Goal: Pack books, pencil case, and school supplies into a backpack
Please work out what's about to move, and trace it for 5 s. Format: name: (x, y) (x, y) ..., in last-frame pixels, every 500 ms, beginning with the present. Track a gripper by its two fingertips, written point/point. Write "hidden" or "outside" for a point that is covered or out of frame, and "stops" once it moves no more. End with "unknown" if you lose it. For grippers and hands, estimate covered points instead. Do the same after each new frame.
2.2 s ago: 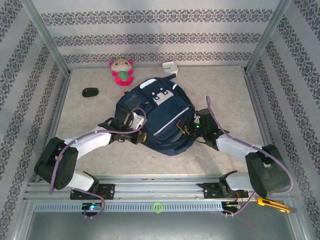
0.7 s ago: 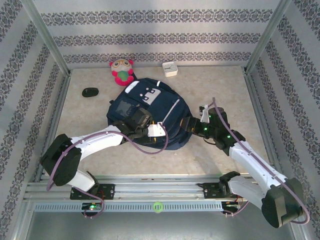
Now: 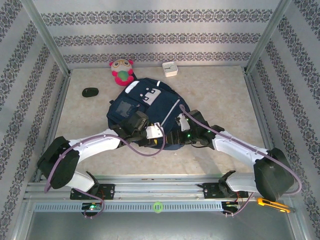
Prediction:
navy blue backpack: (150, 113) (150, 113) (150, 113) (150, 113) (150, 113) (150, 113) (151, 113) (147, 115) (145, 116) (145, 116) (142, 121)
robot's left gripper: (151, 126)/(155, 137) (150, 121)/(155, 137) (150, 121)/(156, 136) (146, 120)/(154, 135) (147, 120)/(155, 134) (150, 118)/(156, 133) (160, 128)/(160, 128) (149, 129)/(149, 129) (159, 123)/(169, 137) (167, 129)/(167, 129) (156, 141)/(156, 141)
robot's right gripper: (167, 139)/(174, 139) (165, 141)/(172, 142) (166, 139)/(171, 140) (164, 140)/(169, 140) (165, 141)/(169, 141) (167, 138)/(167, 138) (172, 134)/(172, 134) (181, 127)/(181, 127) (178, 129)/(178, 129) (178, 128)/(178, 128) (185, 129)/(185, 129)

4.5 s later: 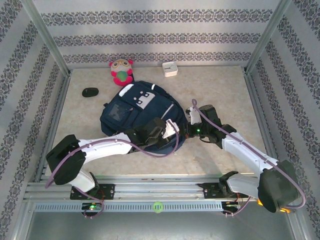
navy blue backpack: (145, 116) (142, 121) (141, 125) (141, 125) (141, 127) (141, 130) (143, 134) (146, 133) (149, 131) (153, 129) (156, 126)
robot's left gripper: (167, 129)/(167, 130) (156, 141)/(156, 141) (136, 134)/(141, 144) (158, 125)/(169, 141) (161, 136)/(162, 136) (159, 142)/(160, 142) (158, 144)/(158, 145) (157, 138)/(160, 147) (130, 119)/(146, 121) (123, 139)/(134, 134) (129, 120)/(142, 117)
robot's right gripper: (178, 128)/(178, 128) (185, 129)/(185, 129) (177, 134)/(177, 134) (177, 134)/(177, 134) (178, 130)/(178, 130) (177, 125)/(177, 125) (176, 118)/(176, 118) (176, 113)/(176, 113) (174, 115)/(182, 116) (172, 133)/(177, 134) (177, 128)/(184, 132)

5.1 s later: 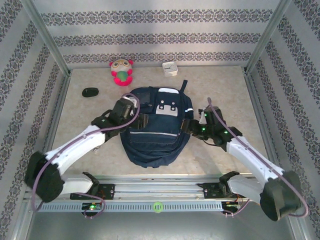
robot's left gripper: (130, 115)/(143, 114) (156, 126)/(161, 139) (160, 127)/(164, 139) (160, 133)/(160, 133) (161, 131)/(161, 132) (161, 130)/(161, 130) (160, 122)/(160, 122) (162, 121)/(163, 121) (163, 122)/(163, 122) (163, 121)/(163, 122) (166, 121)/(166, 121)
robot's right gripper: (183, 126)/(190, 129) (184, 129)/(190, 123) (184, 132)/(189, 123) (182, 130)/(184, 121) (181, 132)/(181, 124) (180, 129)/(180, 129) (179, 130)/(179, 130) (171, 139)/(171, 139) (182, 126)/(189, 123) (178, 127)/(180, 125) (173, 128)/(173, 128)

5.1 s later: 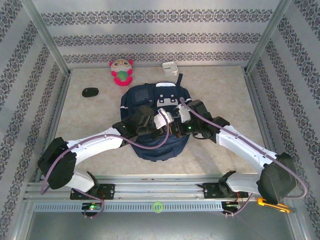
navy blue backpack: (157, 121) (156, 121) (157, 121) (157, 121) (159, 123) (159, 124) (159, 124) (158, 124) (162, 124) (166, 124) (166, 124)
robot's left gripper: (167, 121)/(167, 121) (166, 122)/(166, 122) (167, 123)/(167, 123) (167, 123)/(167, 123) (155, 119)/(159, 124) (147, 123)/(157, 124) (158, 137)/(168, 136) (161, 134)/(167, 133) (162, 133)/(162, 133) (135, 134)/(135, 134) (134, 134)/(145, 133)
robot's right gripper: (170, 129)/(170, 129) (175, 122)/(181, 125) (176, 114)/(179, 119) (177, 116)/(177, 117) (177, 123)/(177, 123) (175, 123)/(175, 123) (173, 123)/(173, 123) (173, 123)/(173, 123) (173, 122)/(173, 122) (187, 123)/(187, 123) (187, 122)/(187, 122)

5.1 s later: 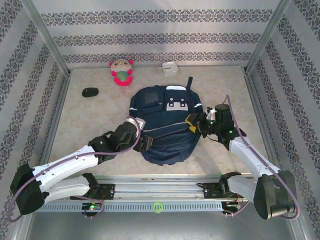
robot's left gripper: (136, 132)/(148, 134) (127, 124)/(139, 123) (121, 124)/(133, 121) (122, 124)/(133, 123) (140, 126)/(148, 133) (149, 127)/(152, 130) (144, 123)/(144, 123) (140, 115)/(141, 115) (105, 119)/(119, 123) (89, 139)/(104, 144) (93, 140)/(104, 144)
robot's right gripper: (186, 119)/(188, 123) (181, 118)/(189, 113) (162, 141)/(162, 130) (159, 133)/(159, 132) (164, 123)/(164, 123) (163, 123)/(163, 122) (166, 118)/(166, 117) (167, 118)/(167, 117) (167, 118)/(168, 117) (169, 120)/(169, 119) (170, 121)/(170, 120)

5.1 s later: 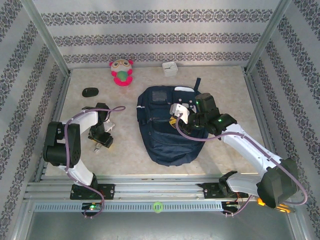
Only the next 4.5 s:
small white pen-like item: (99, 144) (102, 143) (132, 135) (150, 135) hidden hidden hidden hidden hidden hidden
robot's left gripper: (94, 140)/(104, 144) (99, 137)/(104, 138) (127, 126)/(130, 132) (161, 126)/(162, 133) (170, 123)/(170, 129) (170, 126)/(170, 132) (170, 120)/(172, 130) (170, 120)/(173, 129) (173, 122)/(175, 127) (174, 119)/(178, 124)
robot's right gripper: (170, 121)/(170, 120) (170, 121)/(170, 121) (165, 118)/(165, 117) (166, 116)/(166, 115) (166, 114)/(167, 114) (166, 114)/(166, 114) (166, 113)/(166, 113) (166, 113)/(166, 113) (167, 111)/(167, 111) (169, 107)/(169, 107)

